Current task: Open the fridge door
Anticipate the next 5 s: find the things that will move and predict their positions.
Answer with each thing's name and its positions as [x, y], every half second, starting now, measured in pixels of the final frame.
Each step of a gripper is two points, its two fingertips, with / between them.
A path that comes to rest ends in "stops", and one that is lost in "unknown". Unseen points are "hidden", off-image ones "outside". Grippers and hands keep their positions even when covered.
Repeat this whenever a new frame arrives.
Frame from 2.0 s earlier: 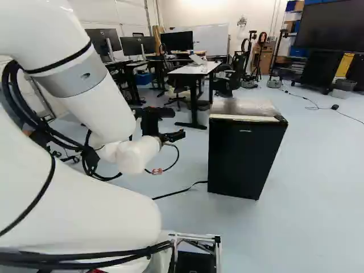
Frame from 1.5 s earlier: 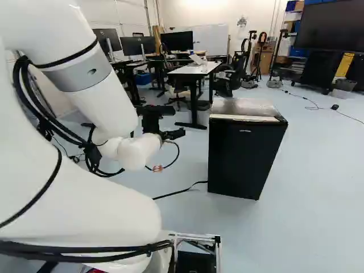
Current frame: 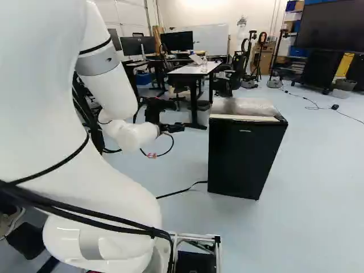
robot's right gripper: [161, 120]/[183, 125] [162, 118]/[183, 124] [163, 116]/[182, 124] [165, 115]/[182, 126] [170, 120]/[184, 132] [177, 121]/[188, 135] [182, 119]/[191, 134] [189, 118]/[198, 133] [197, 118]/[204, 134] [203, 117]/[210, 134] [205, 119]/[212, 135]

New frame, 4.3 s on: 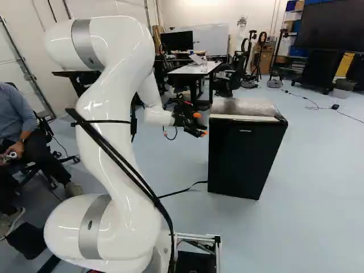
black mini fridge door: [242, 156] [242, 156] [242, 156] [242, 156] [242, 156] [242, 156] [242, 158] [243, 161] [245, 165] [248, 171] [254, 176]
robot's right gripper: [201, 118]/[208, 134] [205, 117]/[212, 134] [205, 121]/[212, 137] [205, 121]/[212, 137] [207, 121]/[213, 137] [210, 121]/[216, 138] [213, 124]/[219, 142] [217, 129]/[223, 148] [223, 136]/[227, 157] [229, 145]/[231, 168] [239, 155]/[238, 181]

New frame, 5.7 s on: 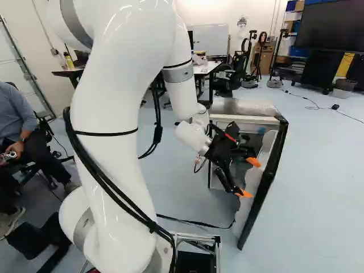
black mini fridge door: [262, 183] [267, 185] [268, 185] [274, 187] [280, 189] [285, 190] [286, 190] [293, 191] [297, 191] [302, 191] [304, 191]
robot's right gripper: [259, 168]/[252, 198] [260, 168]/[252, 197] [273, 171]/[260, 199] [287, 175]/[269, 202] [298, 176]/[276, 201] [300, 170]/[277, 192] [296, 162]/[274, 183] [304, 159]/[281, 179] [319, 161]/[294, 181] [328, 163]/[301, 183] [325, 164]/[301, 186]

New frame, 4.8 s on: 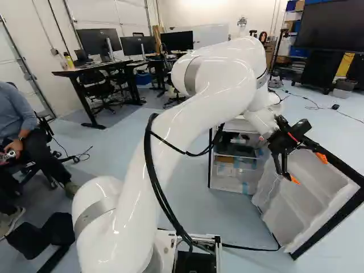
robot's right gripper: [326, 165]/[299, 185] [324, 161]/[303, 186] [318, 156]/[307, 185] [306, 150]/[304, 180] [286, 144]/[294, 172] [264, 140]/[279, 164] [254, 137]/[272, 158] [248, 135]/[266, 154] [230, 129]/[250, 145] [203, 124]/[225, 134] [177, 125]/[200, 130]

